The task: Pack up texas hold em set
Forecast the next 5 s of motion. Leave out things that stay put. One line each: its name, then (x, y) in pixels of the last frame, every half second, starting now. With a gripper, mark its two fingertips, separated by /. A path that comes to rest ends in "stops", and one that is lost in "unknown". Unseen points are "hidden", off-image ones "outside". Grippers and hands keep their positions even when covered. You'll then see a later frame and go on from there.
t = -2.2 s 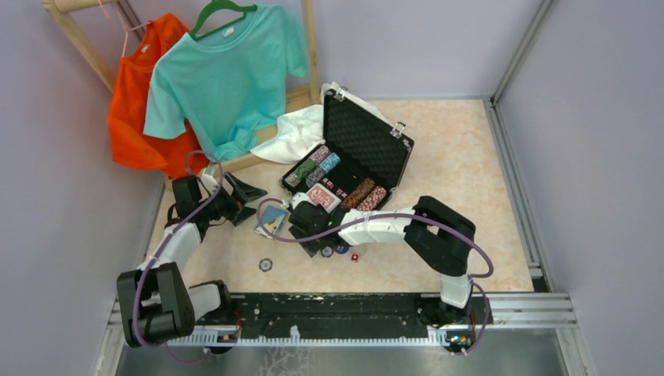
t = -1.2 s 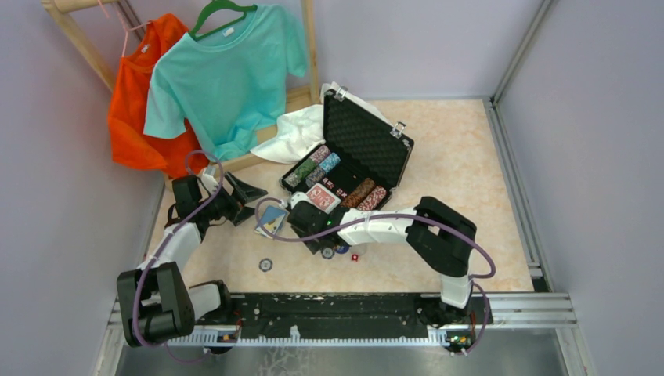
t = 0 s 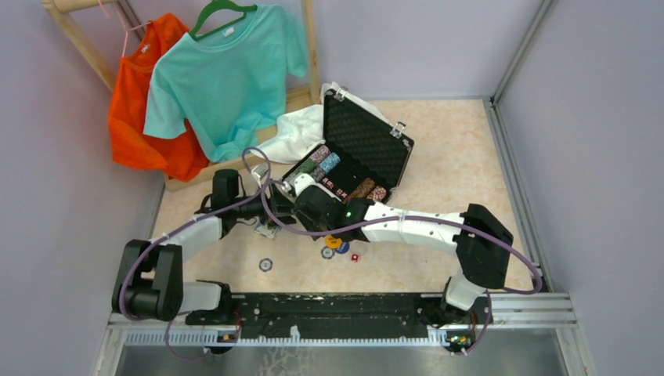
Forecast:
robot's left gripper: (296, 220)/(303, 211) (305, 222)/(311, 214) (312, 223)/(315, 217) (313, 221)/(316, 217) (315, 220)/(316, 219) (316, 220)/(316, 220) (316, 217)/(316, 217) (319, 202)/(319, 202) (321, 212)/(321, 212) (321, 205)/(320, 210) (286, 176)/(300, 178)
robot's right gripper: (310, 226)/(320, 218) (310, 224)/(319, 216) (309, 225)/(319, 217) (309, 225)/(319, 217) (309, 226)/(318, 217) (309, 225)/(318, 217) (316, 225)/(329, 213) (325, 213)/(334, 203) (318, 217)/(323, 210) (319, 214)/(319, 213) (306, 198)/(307, 198)

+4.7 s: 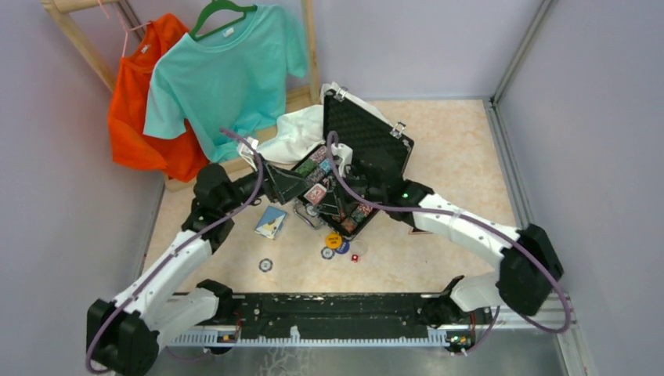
robot's left gripper: (303, 176)/(312, 182) (266, 180)/(284, 176) (246, 191)/(261, 180) (251, 191)/(265, 181) (255, 192)/(268, 182) (257, 192)/(269, 182) (241, 194)/(251, 178) (224, 207)/(230, 186) (220, 218)/(223, 195) stops
robot's right gripper: (315, 207)/(315, 207) (299, 176)/(300, 176) (310, 177)/(311, 177) (311, 180)/(311, 180) (309, 180)/(313, 177) (306, 177)/(314, 172) (274, 230)/(285, 216) (270, 268)/(280, 251) (259, 269)/(270, 252) (262, 272)/(272, 255) (261, 273)/(270, 257)

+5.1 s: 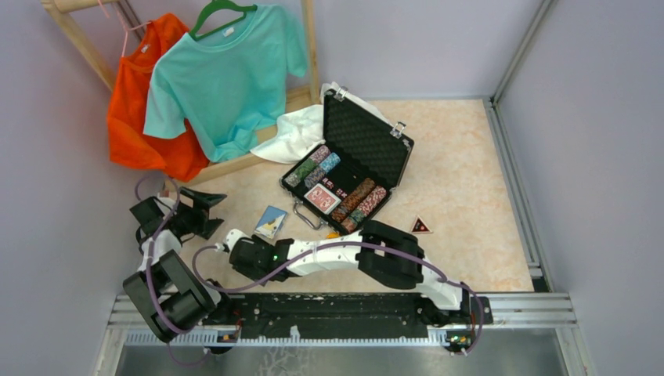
robot's right gripper: (259, 273)/(268, 258) (258, 274)/(267, 260) (258, 273)/(269, 257) (259, 272)/(270, 256) (261, 269)/(269, 258) (262, 268)/(269, 259) (273, 263)/(279, 254) (281, 251)/(287, 242) (278, 255)/(291, 239) (277, 259)/(287, 246) (278, 259)/(286, 249)

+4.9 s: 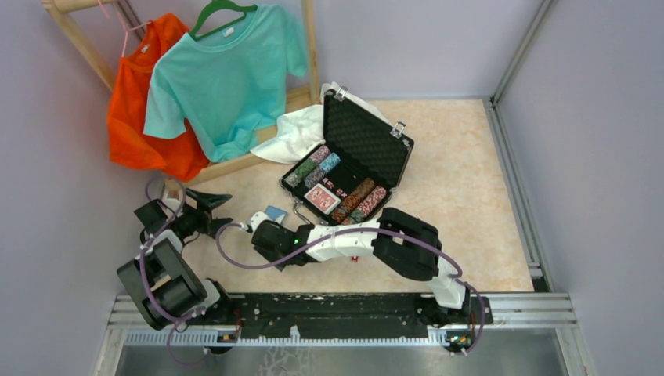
robot's right gripper: (277, 259)/(286, 249) (279, 257)/(286, 248) (280, 251)/(290, 239) (284, 258)/(295, 244) (280, 259)/(291, 246) (280, 260)/(290, 247) (280, 262)/(289, 250) (280, 264)/(289, 251) (282, 261)/(288, 252) (286, 258)/(293, 249) (287, 256)/(297, 242)

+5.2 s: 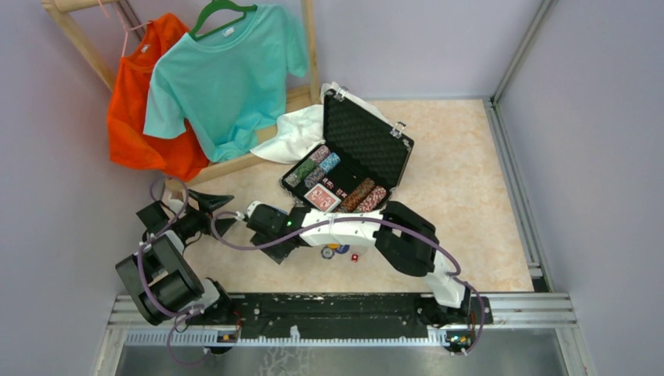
robot's left gripper: (235, 217)/(233, 196) (235, 217)/(232, 197) (235, 217)/(232, 197) (235, 217)/(232, 197) (235, 217)/(232, 197) (229, 216)/(225, 194) (222, 214)/(216, 192) stops
robot's right gripper: (278, 254)/(290, 238) (278, 258)/(289, 243) (280, 256)/(288, 245) (281, 254)/(287, 246) (283, 251)/(289, 243) (250, 256)/(261, 239) (250, 270)/(260, 252) (252, 274)/(262, 256) (250, 273)/(259, 256) stops

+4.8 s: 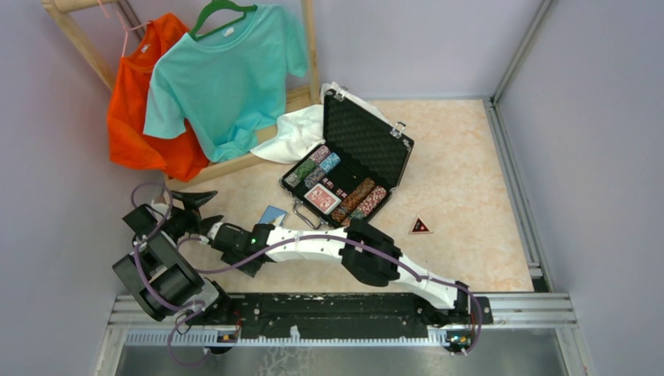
robot's left gripper: (221, 214)/(216, 192) (221, 213)/(216, 192) (221, 213)/(216, 191) (226, 212)/(221, 190) (255, 205)/(257, 188) (265, 211)/(268, 195) (265, 211)/(268, 195) (263, 210)/(268, 194) (258, 210)/(265, 195) (260, 201)/(274, 198) (303, 212)/(324, 221)
robot's right gripper: (251, 270)/(256, 259) (253, 267)/(259, 257) (266, 258)/(272, 249) (278, 246)/(284, 238) (295, 231)/(302, 222) (304, 224)/(314, 214) (298, 222)/(307, 213) (287, 216)/(308, 209) (280, 208)/(301, 211) (357, 187)/(376, 196) (396, 183)/(412, 190)

